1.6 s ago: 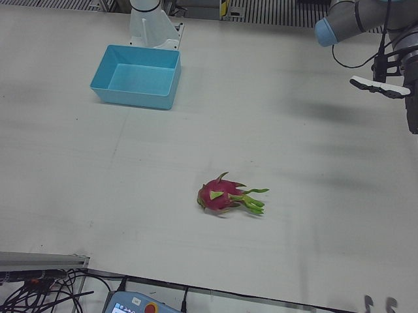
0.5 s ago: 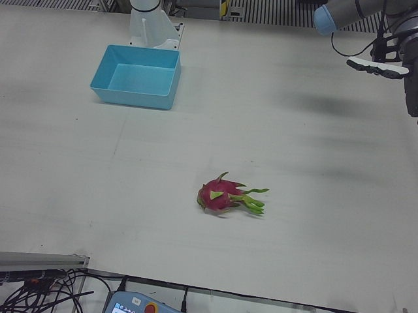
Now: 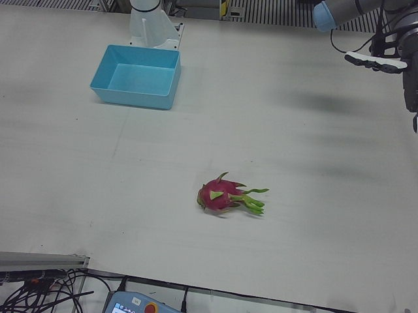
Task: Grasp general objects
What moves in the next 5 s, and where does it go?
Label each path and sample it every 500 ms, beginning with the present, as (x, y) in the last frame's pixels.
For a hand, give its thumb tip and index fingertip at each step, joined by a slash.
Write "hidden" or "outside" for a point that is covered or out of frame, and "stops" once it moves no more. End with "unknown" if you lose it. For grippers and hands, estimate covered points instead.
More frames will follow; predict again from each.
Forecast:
five-fingered robot hand: (346, 56)/(415, 131) (331, 51)/(390, 115) (317, 46)/(365, 99) (285, 63)/(313, 120) (248, 86)/(256, 150) (216, 107)/(207, 177) (210, 120)/(211, 189) (204, 133)/(214, 200) (198, 142)/(210, 210) (194, 148)/(205, 213) (193, 151)/(202, 211)

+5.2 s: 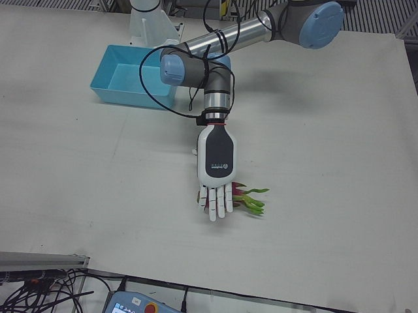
pink dragon fruit with green leaves: (227, 196) (227, 196) (227, 196) (227, 196) (227, 196) (227, 195) (227, 196) (229, 199) (222, 195) (179, 165) (137, 135)
five-fingered robot hand: (193, 152)/(201, 210) (202, 159)/(207, 213) (211, 166)/(212, 216) (215, 170)/(214, 218) (216, 173)/(214, 219) (217, 176)/(214, 221) (219, 178)/(216, 219) (216, 183)/(221, 219) (204, 180)/(214, 212) (165, 145)/(166, 179) (125, 111)/(117, 147)

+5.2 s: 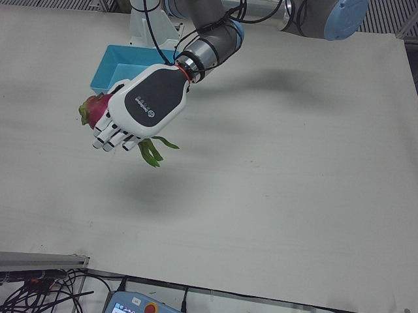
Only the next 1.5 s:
pink dragon fruit with green leaves: (118, 122) (116, 87) (115, 54) (115, 46)
five-fingered robot hand: (108, 95)/(95, 132) (104, 64)/(87, 93) (100, 34)/(78, 55) (101, 27)/(80, 35)

